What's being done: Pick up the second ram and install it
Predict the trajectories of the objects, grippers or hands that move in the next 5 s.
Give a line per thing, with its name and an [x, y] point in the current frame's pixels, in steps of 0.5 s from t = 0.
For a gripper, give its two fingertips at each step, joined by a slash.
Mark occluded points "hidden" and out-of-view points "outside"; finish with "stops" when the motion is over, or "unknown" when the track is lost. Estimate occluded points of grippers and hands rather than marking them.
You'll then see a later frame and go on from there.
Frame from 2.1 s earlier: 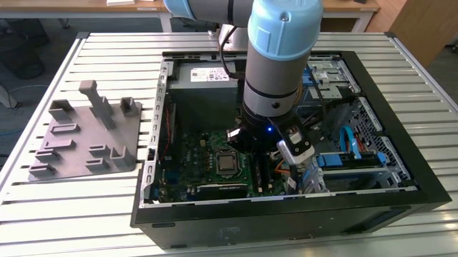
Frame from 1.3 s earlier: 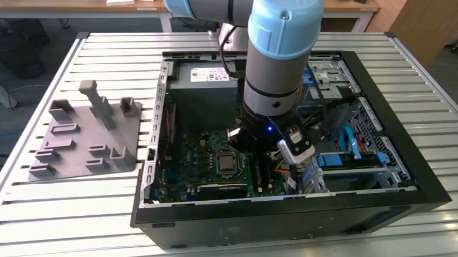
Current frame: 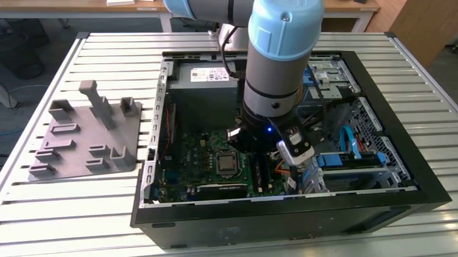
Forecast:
gripper: [261, 160]/[259, 160] [261, 160]/[259, 160] [261, 161]/[259, 161] [261, 161]/[259, 161] [260, 161]/[259, 161] [261, 161]/[258, 161] [262, 161]/[257, 161] [264, 156]/[259, 156] [264, 151]/[260, 151] stops

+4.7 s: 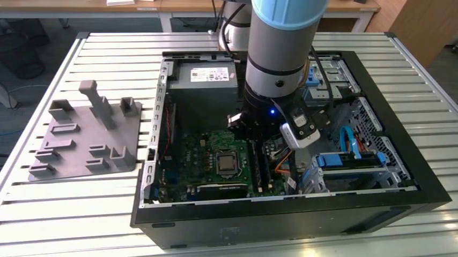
gripper: [262, 149]/[262, 149] [262, 149]/[262, 149] [262, 149]/[262, 149] [262, 147]/[262, 147] [260, 140]/[260, 140] [258, 137]/[258, 137] [258, 139]/[257, 139] [257, 139]/[257, 139] [259, 138]/[258, 138] [260, 147]/[260, 147] [260, 158]/[260, 158]

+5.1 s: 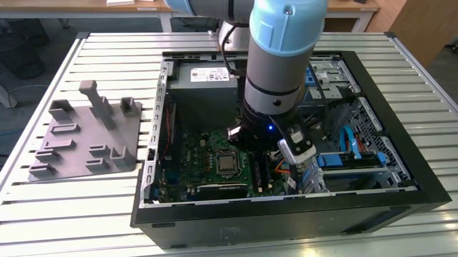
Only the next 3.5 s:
gripper: [260, 160]/[260, 160] [261, 164]/[261, 164] [261, 167]/[261, 167] [262, 167]/[262, 167] [262, 166]/[262, 166] [263, 162]/[262, 162] [261, 153]/[261, 153] [260, 148]/[260, 148]

